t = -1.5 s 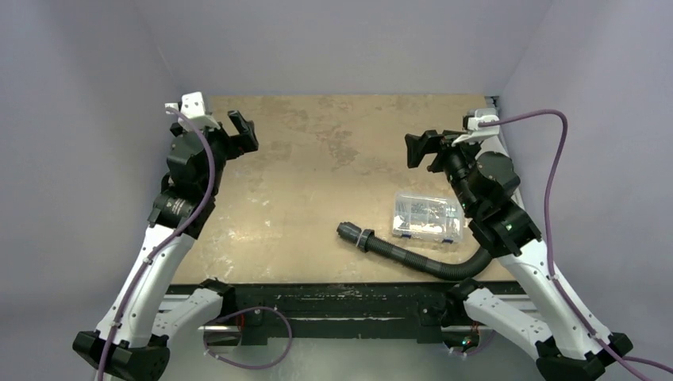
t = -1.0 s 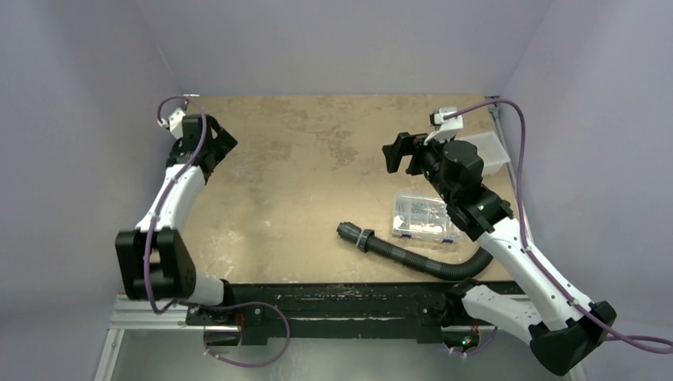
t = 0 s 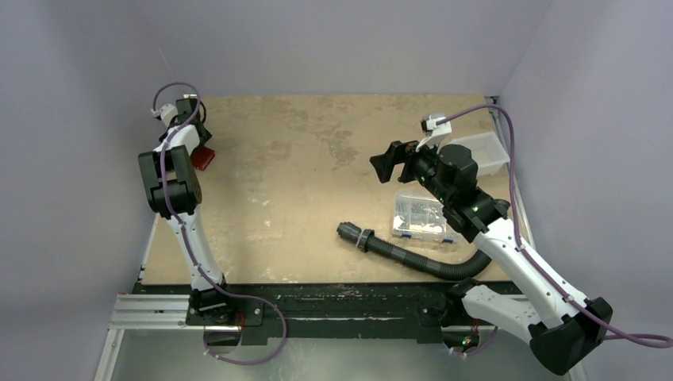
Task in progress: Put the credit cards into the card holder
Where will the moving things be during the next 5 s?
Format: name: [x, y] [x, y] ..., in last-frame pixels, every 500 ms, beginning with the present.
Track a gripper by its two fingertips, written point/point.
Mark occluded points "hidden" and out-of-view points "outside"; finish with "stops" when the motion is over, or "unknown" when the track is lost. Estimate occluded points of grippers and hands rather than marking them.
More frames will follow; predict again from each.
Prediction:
red card holder: [202, 157] [235, 166] [267, 174] [300, 183] stops
robot's left gripper: [187, 157]/[201, 143] [237, 163]/[251, 154] [288, 176]/[310, 167] [266, 182]/[285, 168] [276, 194]/[287, 185] [287, 188]/[295, 180] [300, 186]/[302, 184] stops
robot's right gripper: [372, 157]/[400, 150] [363, 164]/[390, 158] [348, 179]/[373, 178] [314, 172]/[329, 171] [304, 170]/[314, 170] [309, 178]/[310, 178] [313, 178]/[317, 179] [303, 177]/[319, 175] [306, 174]/[312, 173] [331, 178]/[331, 178] [315, 183]/[331, 181]

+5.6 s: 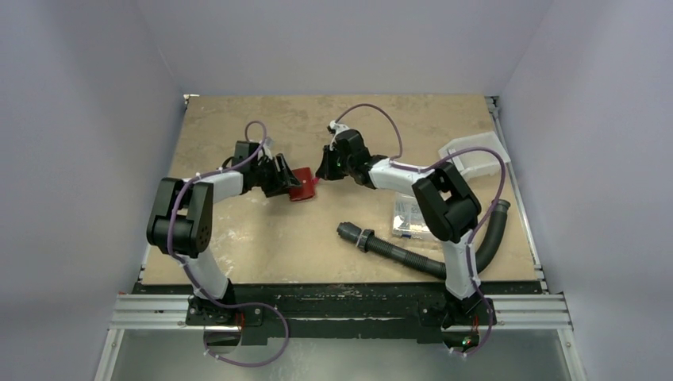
robot's left gripper: [290, 190]/[301, 184] [286, 181]/[305, 174] [279, 181]/[299, 177] [289, 175]/[304, 170] [275, 182]/[296, 177] [286, 178]/[303, 175] [280, 178]/[297, 174] [272, 182]/[286, 175] [273, 189]/[282, 184] [278, 188]/[282, 185] [279, 187]/[281, 185]
robot's right gripper: [317, 173]/[317, 173] [310, 165]/[310, 165] [310, 167]/[310, 167] [310, 167]/[310, 167] [311, 169]/[311, 169] [311, 167]/[311, 167] [334, 177]/[341, 176] [298, 174]/[320, 164] [280, 179]/[305, 172] [281, 185]/[307, 178] [284, 191]/[308, 185]

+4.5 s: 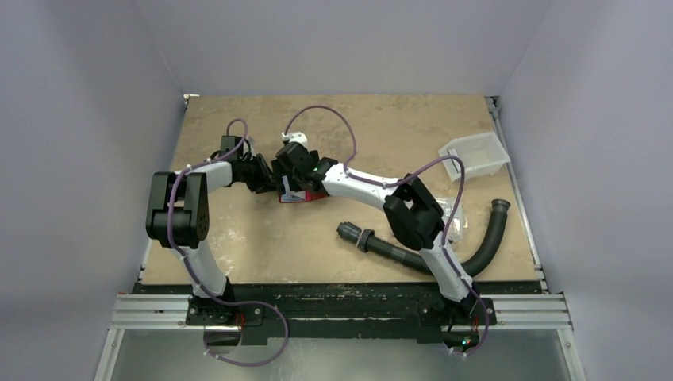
red card holder: [303, 186] [309, 189] [313, 190] [316, 190] [317, 190] [317, 190] [317, 190] [317, 190] [317, 190] [319, 188] [326, 185]
robot's left gripper: [278, 188]/[282, 185] [279, 187]/[281, 185] [278, 187]/[283, 184] [293, 186]/[297, 184] [313, 182]/[316, 180] [328, 183]/[333, 181] [293, 182]/[299, 179] [295, 192]/[302, 188] [299, 195]/[306, 192] [310, 182]/[316, 178] [337, 182]/[344, 178]
robot's right gripper: [282, 185]/[307, 179] [285, 191]/[308, 185] [302, 187]/[317, 187] [307, 186]/[316, 189] [305, 186]/[319, 190] [332, 174]/[349, 172] [315, 190]/[316, 189] [315, 191]/[315, 191] [315, 191]/[315, 191] [316, 188]/[318, 188] [343, 181]/[352, 182]

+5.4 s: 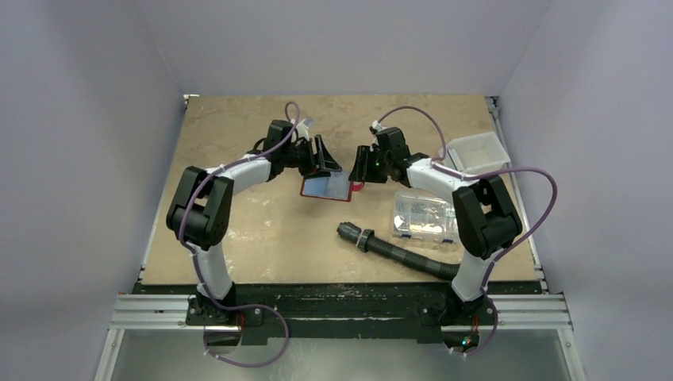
red card holder: [327, 185] [327, 184] [328, 184] [328, 184] [330, 184] [330, 184] [330, 184] [330, 184] [329, 185] [323, 189] [316, 194]
robot's left gripper: [331, 173]/[341, 169] [317, 187]/[325, 184] [318, 203]/[325, 198] [298, 186]/[307, 179] [307, 189]/[312, 185] [299, 191]/[308, 186] [310, 173]/[325, 170] [309, 185]/[324, 182] [304, 183]/[320, 182] [294, 174]/[311, 173] [282, 169]/[300, 166]
robot's right gripper: [349, 178]/[362, 179] [344, 183]/[353, 183] [349, 179]/[358, 178] [357, 176]/[361, 175] [350, 179]/[366, 177] [345, 180]/[359, 178] [438, 121]/[467, 129] [382, 140]/[405, 142] [350, 177]/[365, 179] [340, 163]/[340, 163] [300, 163]/[300, 163]

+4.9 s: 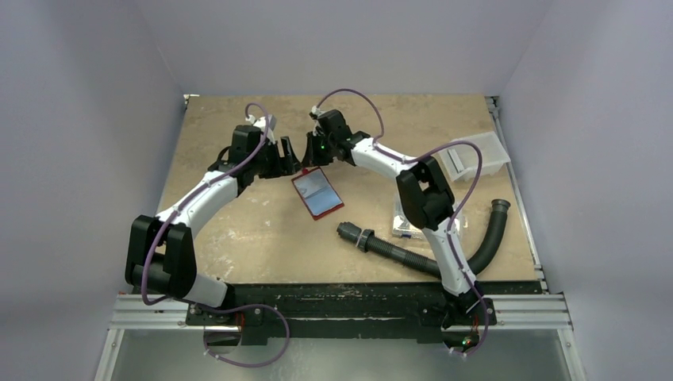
red card holder: [318, 194] [301, 195] [288, 192] [277, 194] stops
robot's left gripper: [283, 168]/[301, 166] [279, 168]/[297, 166] [278, 168]/[296, 165] [268, 170]/[287, 166] [267, 165]/[287, 162] [283, 169]/[301, 168] [291, 174]/[310, 174] stops
robot's right gripper: [303, 163]/[303, 163] [281, 170]/[281, 170] [274, 160]/[275, 160] [255, 167]/[255, 167] [277, 155]/[296, 159] [445, 122]/[470, 131] [441, 150]/[465, 157] [437, 156]/[459, 161] [438, 158]/[455, 162] [440, 156]/[453, 159] [443, 157]/[451, 159]

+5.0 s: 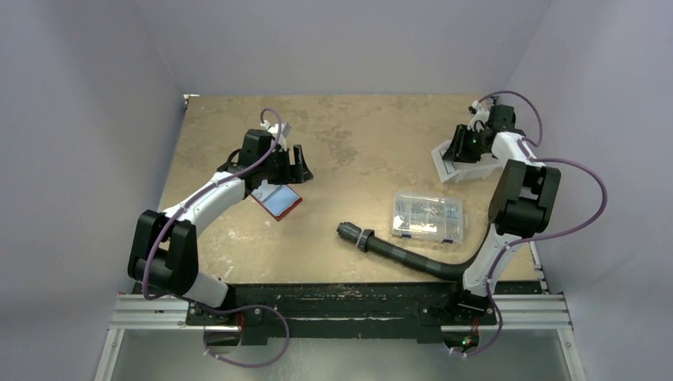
white credit card with black stripe: [448, 162] [451, 160] [459, 154] [417, 131] [297, 197] [285, 201] [291, 201] stops
robot's left gripper: [294, 177]/[312, 176] [294, 177]/[312, 177] [294, 178]/[312, 178] [274, 178]/[293, 175] [251, 179]/[270, 173] [252, 192]/[267, 187] [250, 206]/[265, 200] [262, 198]/[271, 194] stops
robot's right gripper: [443, 157]/[451, 159] [447, 157]/[451, 158] [457, 155]/[457, 155] [419, 126]/[419, 126] [298, 192]/[299, 192] [288, 198]/[288, 198] stops

